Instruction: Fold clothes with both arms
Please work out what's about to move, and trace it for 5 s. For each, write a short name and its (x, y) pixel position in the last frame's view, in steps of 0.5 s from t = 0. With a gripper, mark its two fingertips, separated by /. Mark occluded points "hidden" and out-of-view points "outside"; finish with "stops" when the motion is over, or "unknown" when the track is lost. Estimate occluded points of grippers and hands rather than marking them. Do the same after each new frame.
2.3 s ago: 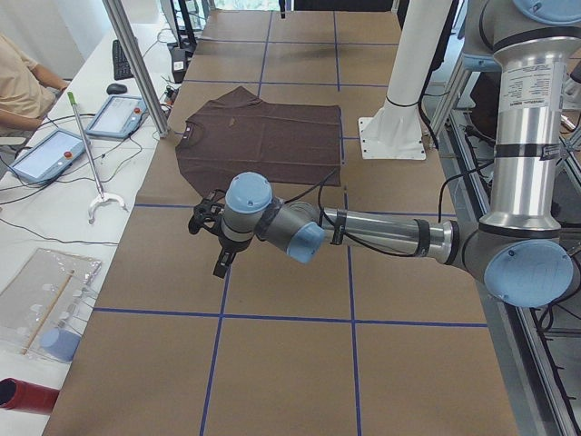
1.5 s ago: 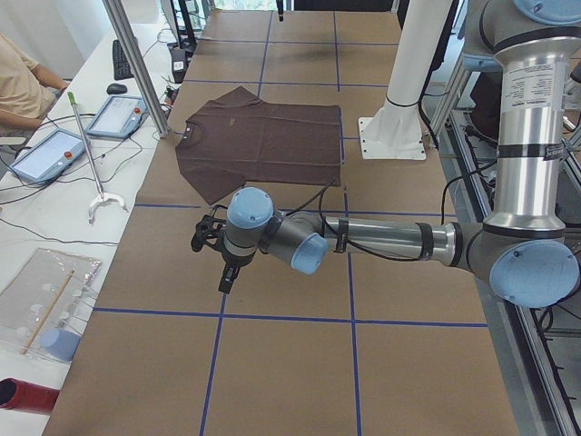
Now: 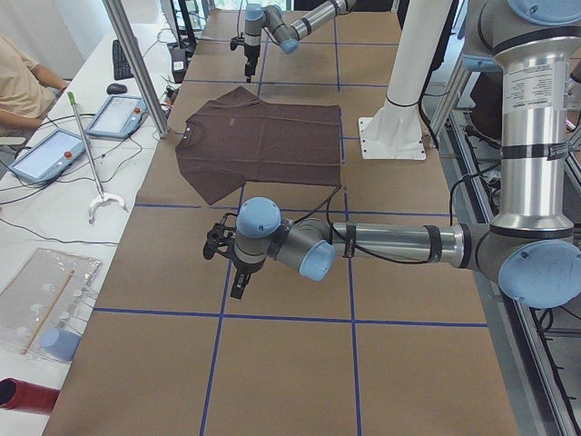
robot's left gripper: (238, 292)/(249, 263) (238, 290)/(250, 261) (238, 289)/(251, 261) (239, 290)/(251, 262) (238, 290)/(251, 262) (238, 289)/(250, 261) (239, 283)/(252, 255) (242, 270)/(253, 242) (236, 223)/(245, 199) (235, 195)/(240, 175) (215, 199)/(218, 183)
robot's right gripper: (250, 84)/(254, 76) (244, 88)/(248, 81) (240, 89)/(245, 82) (239, 90)/(243, 84) (239, 90)/(241, 87) (238, 89)/(238, 89) (232, 100)/(232, 100) (230, 111)/(230, 111) (223, 112)/(229, 106) (226, 103)/(235, 96) (232, 96)/(241, 90)

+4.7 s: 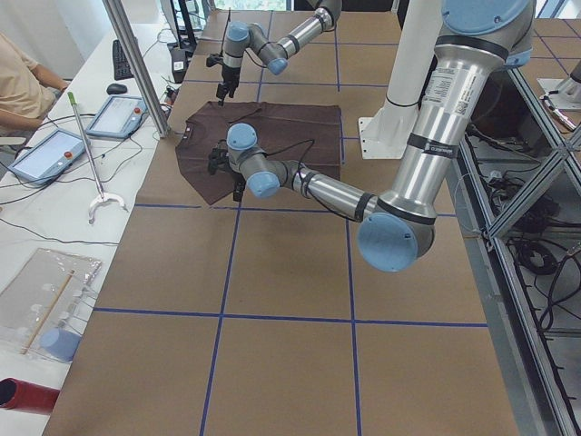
robot's left gripper: (229, 194)/(233, 176) (212, 203)/(215, 187) (209, 207)/(212, 194) (209, 207)/(211, 197) (209, 206)/(211, 198) (209, 196)/(209, 195) (208, 201)/(210, 196) (208, 205)/(210, 194) (210, 205)/(212, 196) (210, 206)/(212, 197) (211, 199)/(212, 199)

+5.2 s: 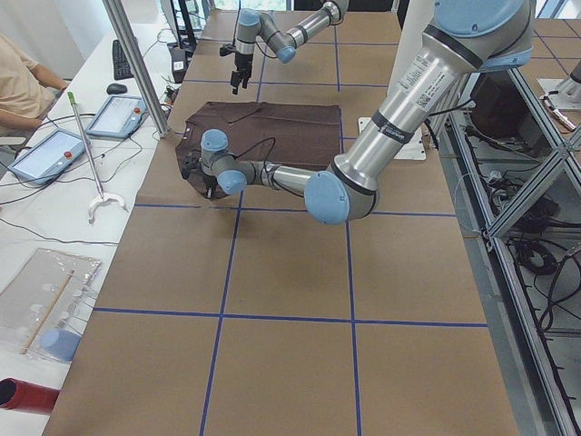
robot's left gripper: (211, 194)/(211, 194) (221, 159)/(221, 159) (228, 150)/(228, 150) (234, 145)/(232, 132) (256, 143)/(254, 130) (261, 141)/(259, 128) (263, 142)/(261, 128) (263, 145)/(262, 131) (266, 143)/(265, 129) (301, 160)/(299, 146) (329, 175)/(326, 164)
robot's right gripper: (236, 95)/(245, 90) (237, 94)/(245, 88) (238, 93)/(247, 87) (251, 93)/(259, 89) (303, 96)/(311, 92) (326, 107)/(333, 102) (334, 109)/(340, 104) (336, 109)/(340, 106) (338, 108)/(338, 107) stops

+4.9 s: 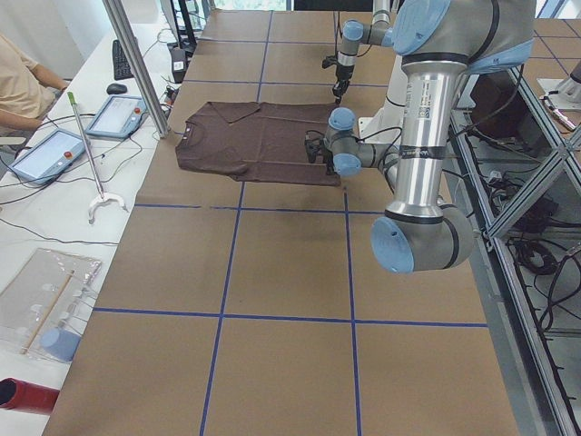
dark brown t-shirt: (261, 142) (261, 142) (261, 142) (261, 142) (261, 142) (261, 142) (261, 142) (271, 139) (279, 137) (273, 138) (263, 139)
robot's left gripper: (327, 174)/(324, 163) (336, 180)/(332, 170) (336, 183)/(332, 173) (336, 186)/(332, 176) (337, 187)/(332, 176) (337, 187)/(333, 178) (336, 184)/(336, 182) (344, 169)/(344, 169) (369, 143)/(369, 142) (331, 145)/(331, 145) (278, 155)/(278, 155)
robot's right gripper: (338, 105)/(338, 105) (338, 105)/(338, 104) (338, 104)/(338, 104) (337, 104)/(338, 104) (336, 103)/(336, 103) (335, 103)/(335, 103) (335, 103)/(335, 103) (338, 97)/(338, 97) (352, 84)/(352, 84) (314, 86)/(314, 86) (269, 88)/(269, 87)

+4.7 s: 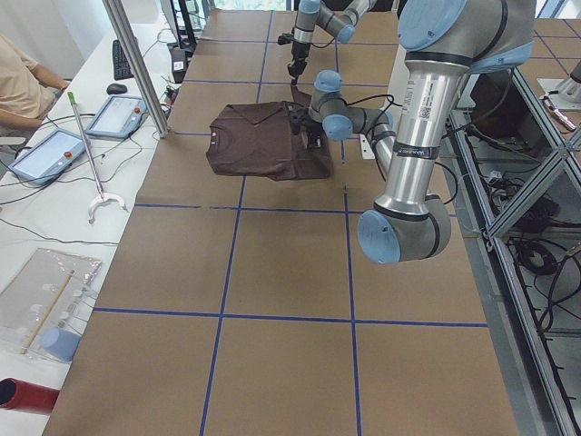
dark brown t-shirt: (271, 139) (260, 139) (256, 140) (255, 141) (255, 142) (255, 142) (255, 142) (255, 142) (255, 142) (255, 141) (261, 139)
robot's left gripper: (311, 148)/(311, 148) (264, 157)/(264, 156) (234, 166)/(234, 166) (226, 171)/(224, 162) (222, 165)/(221, 155) stops
robot's right gripper: (295, 86)/(296, 86) (258, 89)/(259, 89) (241, 96)/(241, 96) (232, 98)/(235, 96) (248, 97)/(256, 92) (270, 100)/(279, 96) (283, 106)/(291, 100) (289, 105)/(296, 100) (292, 104)/(294, 103) (293, 103)/(293, 103) (304, 93)/(304, 93)

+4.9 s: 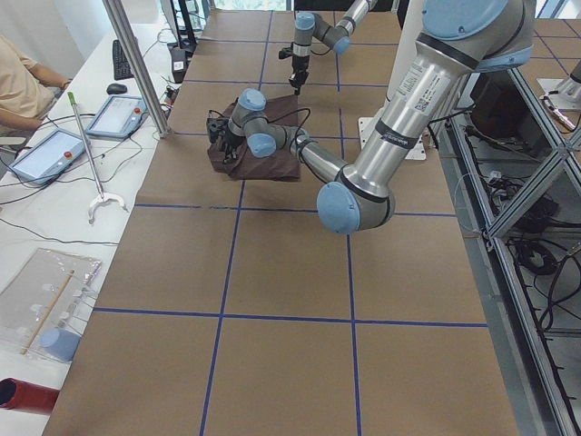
dark brown t-shirt: (257, 140) (293, 128) (327, 116) stops
robot's left gripper: (224, 164)/(222, 152) (226, 159)/(224, 147) (233, 149)/(231, 137) (260, 146)/(256, 132) (308, 149)/(301, 137) (338, 157)/(331, 146) (340, 161)/(333, 151) (339, 163)/(331, 154) (335, 164)/(329, 154) stops
robot's right gripper: (301, 94)/(301, 94) (349, 90)/(349, 90) (388, 92)/(388, 92) (368, 90)/(374, 84) (322, 75)/(332, 71) (306, 72)/(315, 69) stops

